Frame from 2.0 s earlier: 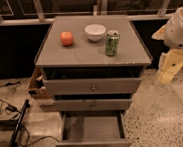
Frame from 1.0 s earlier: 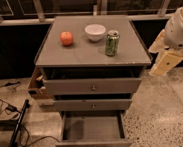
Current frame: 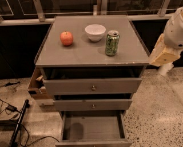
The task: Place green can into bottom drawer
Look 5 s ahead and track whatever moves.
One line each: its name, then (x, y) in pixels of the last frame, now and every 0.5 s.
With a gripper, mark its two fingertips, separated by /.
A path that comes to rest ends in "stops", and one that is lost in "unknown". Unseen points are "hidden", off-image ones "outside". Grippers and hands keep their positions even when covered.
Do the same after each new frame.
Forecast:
robot gripper: (150, 64)/(149, 59) (150, 64)/(149, 59) (148, 67)/(150, 52) (146, 71)/(151, 41) (144, 75)/(152, 30) (134, 64)/(148, 26) (132, 61)/(147, 25) (130, 62)/(147, 29) (125, 61)/(143, 33) (118, 58)/(137, 33) (113, 54)/(131, 31)

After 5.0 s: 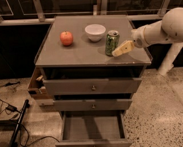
green can: (112, 43) (112, 43) (112, 43) (112, 43) (112, 42) (112, 42) (113, 42) (118, 42) (123, 44) (128, 50) (135, 65)
robot gripper: (113, 54)/(131, 31) (109, 53)/(126, 30) (106, 53)/(123, 31) (105, 50)/(118, 32) (104, 47)/(114, 34) (104, 45)/(112, 35) (105, 45)/(113, 34) (109, 47)/(118, 34) (114, 49)/(123, 36) (118, 55)/(128, 41) (124, 71)/(134, 56)

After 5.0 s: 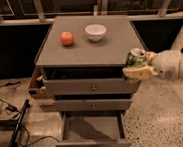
green can: (135, 65) (135, 78) (133, 90) (123, 102) (115, 110) (111, 113) (101, 118) (94, 123) (94, 123) (93, 122) (92, 121)
robot gripper: (124, 71)/(134, 56) (124, 83)/(135, 68) (123, 96)/(133, 80) (114, 108)/(123, 93) (108, 116)/(113, 101) (104, 120)/(108, 105) (95, 125)/(97, 111) (88, 130)/(90, 117) (88, 130)/(90, 117) (88, 129)/(89, 116) (88, 127)/(88, 116)

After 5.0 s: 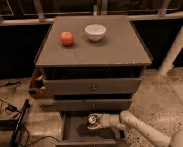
green can: (92, 121) (93, 121) (93, 121) (93, 122) (93, 123) (94, 124) stops
robot gripper: (88, 127)/(88, 116) (89, 127)/(89, 116) (90, 127)/(90, 116) (90, 128)/(91, 117) (90, 129)/(91, 118) (90, 130)/(92, 119) (90, 130)/(92, 120) (90, 130)/(91, 120) stops

